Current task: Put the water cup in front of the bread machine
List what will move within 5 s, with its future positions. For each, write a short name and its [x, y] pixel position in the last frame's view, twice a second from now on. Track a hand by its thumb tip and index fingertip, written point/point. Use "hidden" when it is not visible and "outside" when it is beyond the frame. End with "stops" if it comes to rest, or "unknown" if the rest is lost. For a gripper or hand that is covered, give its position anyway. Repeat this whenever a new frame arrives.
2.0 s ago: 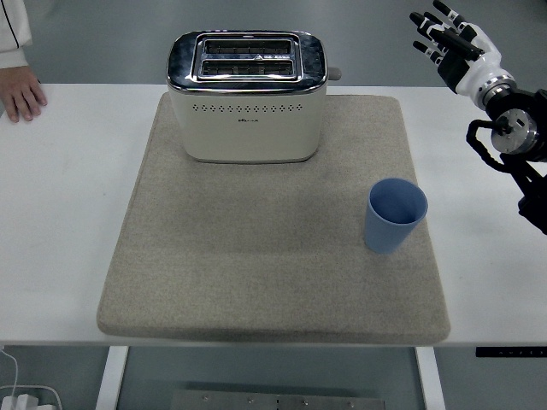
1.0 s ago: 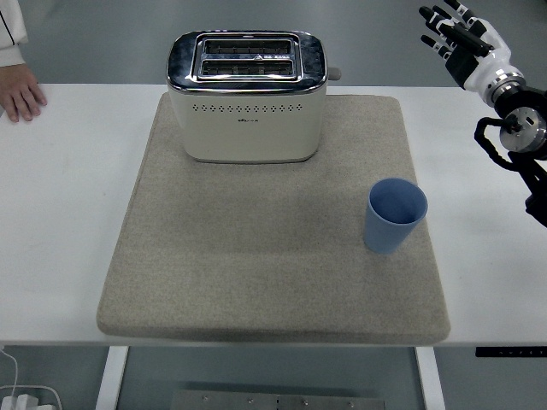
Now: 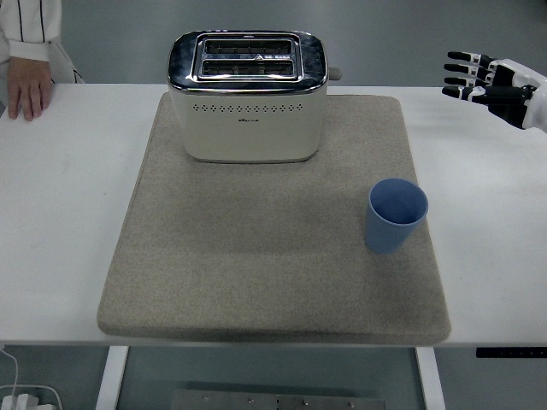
blue plastic cup: [393, 214] [393, 214] [393, 214] [393, 214] [393, 214] [393, 214] [393, 214] [393, 214] [385, 214] stops
right black and white robot hand: [472, 99]/[448, 55] [488, 110]/[487, 62] [503, 133]/[503, 82] [483, 120]/[490, 77] [477, 137]/[479, 94] [471, 202]/[452, 148] [442, 223]/[420, 171] [414, 228]/[391, 175] [400, 232]/[383, 179] [394, 236]/[383, 183] [388, 232]/[376, 178]
human hand on the left: [8, 92]/[13, 118] [52, 93]/[56, 116] [43, 85]/[56, 117] [45, 92]/[56, 118] [42, 92]/[55, 118] [43, 95]/[55, 120] [38, 94]/[55, 120] stops

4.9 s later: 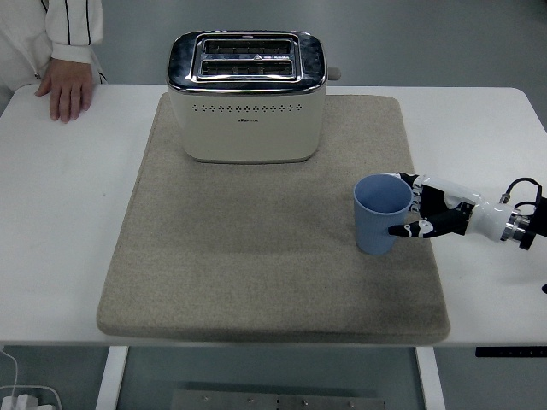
blue plastic cup: [381, 213] [383, 214] [383, 214] [382, 211] [383, 204] [383, 202] [372, 173] [326, 167] [266, 173] [245, 163] [238, 165]
right black and white robot hand: [388, 231]/[375, 177] [389, 235]/[379, 181] [389, 233]/[378, 179] [393, 224]/[372, 170] [395, 217]/[378, 167] [396, 213]/[381, 166] [385, 182]/[378, 138] [341, 175]/[337, 132] [283, 181]/[278, 134] [255, 174]/[252, 125] [244, 177]/[244, 129]
human hand on the left: [35, 95]/[55, 120] [36, 95]/[55, 120] [38, 95]/[55, 120] [42, 97]/[56, 119] [50, 105]/[60, 118] [51, 103]/[61, 118] [48, 113]/[61, 119] [46, 112]/[61, 120] [46, 104]/[56, 118] [48, 112]/[56, 119] [49, 114]/[56, 119]

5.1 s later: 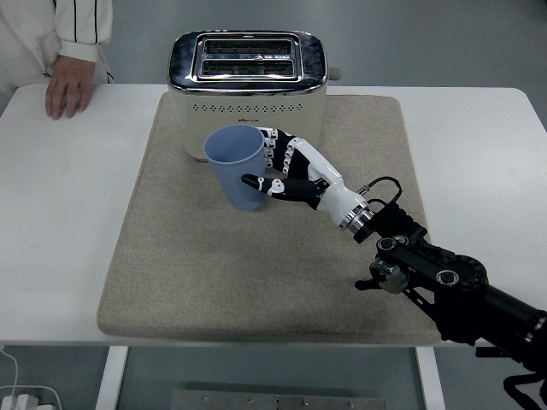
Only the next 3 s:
blue plastic cup: [238, 166] [235, 175] [250, 185] stops
right black and white robot hand: [242, 178]/[243, 130] [239, 188]/[239, 141] [238, 195]/[243, 136] [267, 188]/[268, 127] [315, 187]/[310, 129] [377, 166]/[377, 113] [456, 97]/[443, 51]
human hand on the left: [49, 114]/[56, 119] [49, 114]/[56, 119] [49, 114]/[56, 119] [49, 114]/[56, 119] [49, 114]/[56, 119] [49, 115]/[56, 120] [58, 108]/[67, 108]

